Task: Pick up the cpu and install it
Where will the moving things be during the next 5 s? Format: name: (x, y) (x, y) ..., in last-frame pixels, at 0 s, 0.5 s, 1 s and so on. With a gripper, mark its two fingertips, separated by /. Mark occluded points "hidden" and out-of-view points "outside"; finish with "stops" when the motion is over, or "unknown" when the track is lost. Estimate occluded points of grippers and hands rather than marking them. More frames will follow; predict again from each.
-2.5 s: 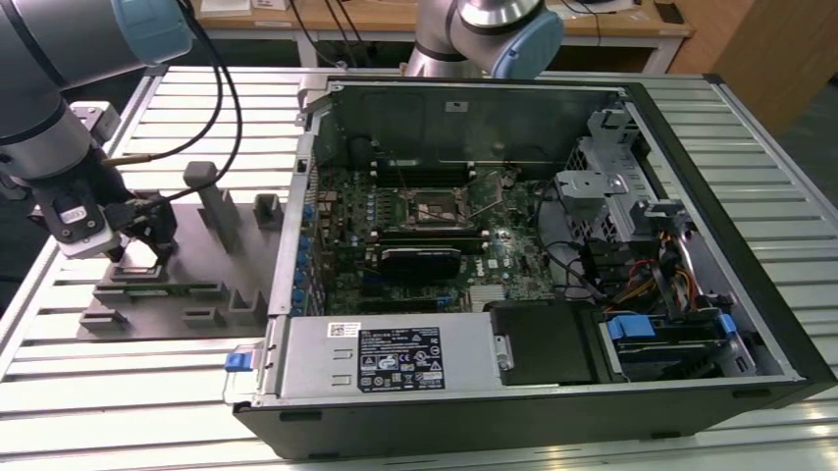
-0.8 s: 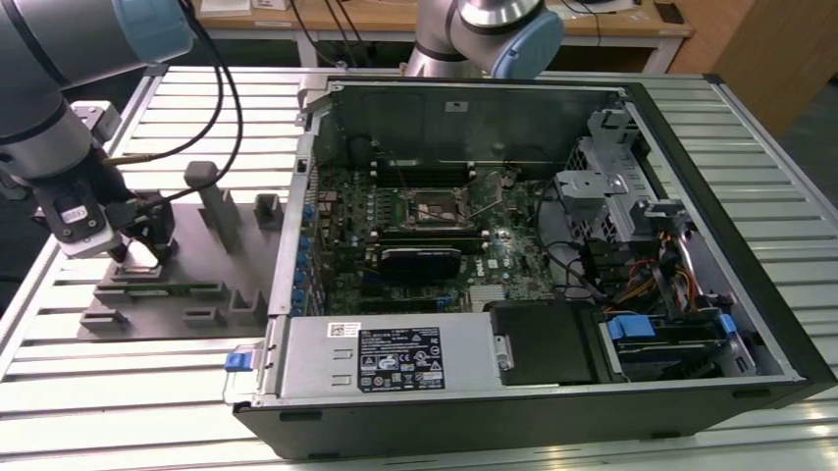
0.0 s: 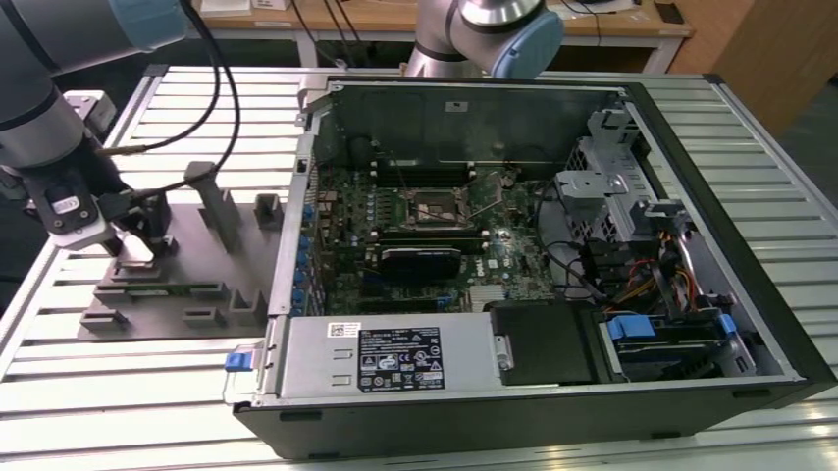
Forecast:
silver square cpu: (138, 250) (133, 244) (129, 239) (125, 233) (121, 227) (116, 221) (111, 215) (105, 208) (101, 201) (96, 194) (91, 187)
gripper: (160, 250)/(125, 250) (157, 245)/(120, 245) (153, 239)/(116, 239) (149, 233)/(111, 234) (145, 227)/(106, 228) (141, 220)/(102, 221) (136, 213)/(97, 214) (133, 206)/(92, 207) (129, 200)/(88, 201) (125, 194)/(84, 195) (122, 187)/(79, 188)

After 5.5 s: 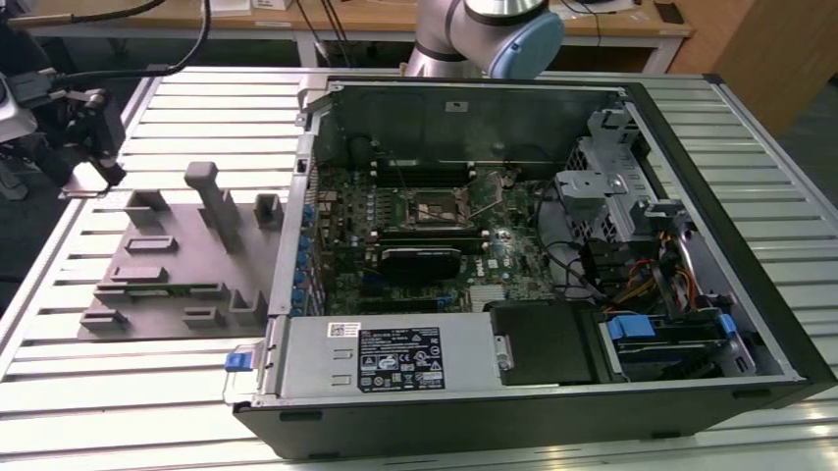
silver square cpu: (86, 181) (82, 174) (77, 166) (72, 161) (67, 154) (62, 147) (61, 144) (64, 144) (70, 144) (77, 144) (84, 144)
gripper: (117, 179)/(74, 180) (113, 173)/(70, 174) (110, 167)/(66, 168) (106, 160)/(61, 162) (102, 154)/(57, 155) (98, 147)/(52, 148) (96, 144)/(50, 145) (98, 144)/(52, 145) (103, 144)/(57, 145) (110, 144)/(64, 145) (118, 143)/(72, 145)

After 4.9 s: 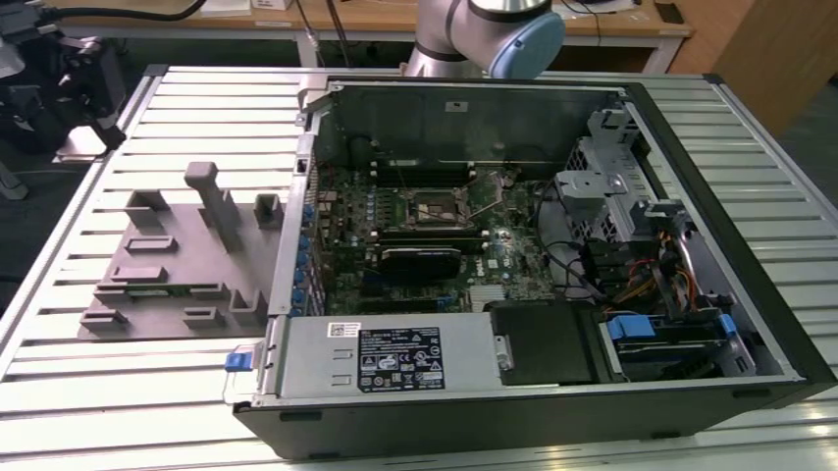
silver square cpu: (82, 144) (91, 143) (100, 142) (110, 141) (119, 140) (126, 140) (134, 140) (145, 139) (155, 139) (166, 138) (176, 138)
gripper: (116, 143)/(70, 145) (124, 143)/(78, 144) (132, 143)/(86, 144) (140, 143)/(94, 144) (148, 142)/(103, 144) (157, 142)/(111, 143) (165, 142)/(120, 143) (174, 141)/(128, 142) (184, 141)/(139, 142) (194, 140)/(149, 141) (204, 140)/(159, 141)

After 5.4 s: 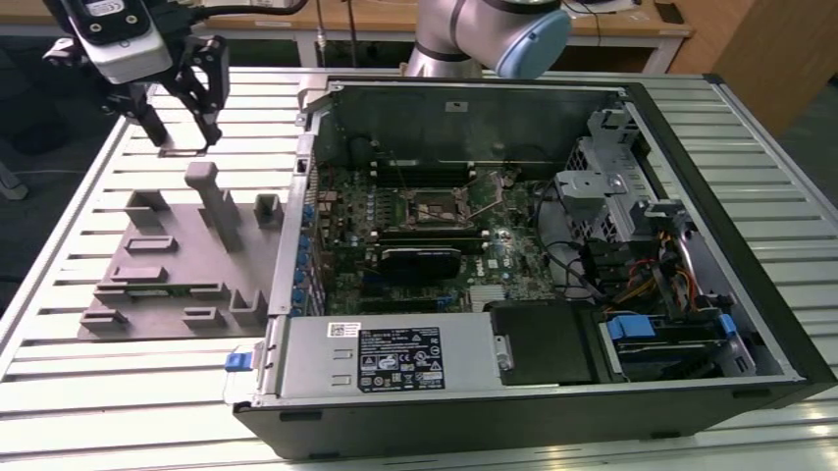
silver square cpu: (185, 137) (193, 137) (202, 137) (211, 136) (219, 136) (228, 135) (237, 135) (246, 135) (255, 134) (264, 134) (273, 134)
gripper: (211, 139)/(167, 140) (220, 139)/(176, 140) (229, 138)/(185, 140) (238, 138)/(193, 139) (246, 138)/(202, 139) (254, 137)/(210, 138) (263, 137)/(219, 138) (271, 136)/(227, 137) (280, 136)/(236, 137) (290, 135)/(246, 136) (298, 135)/(254, 136)

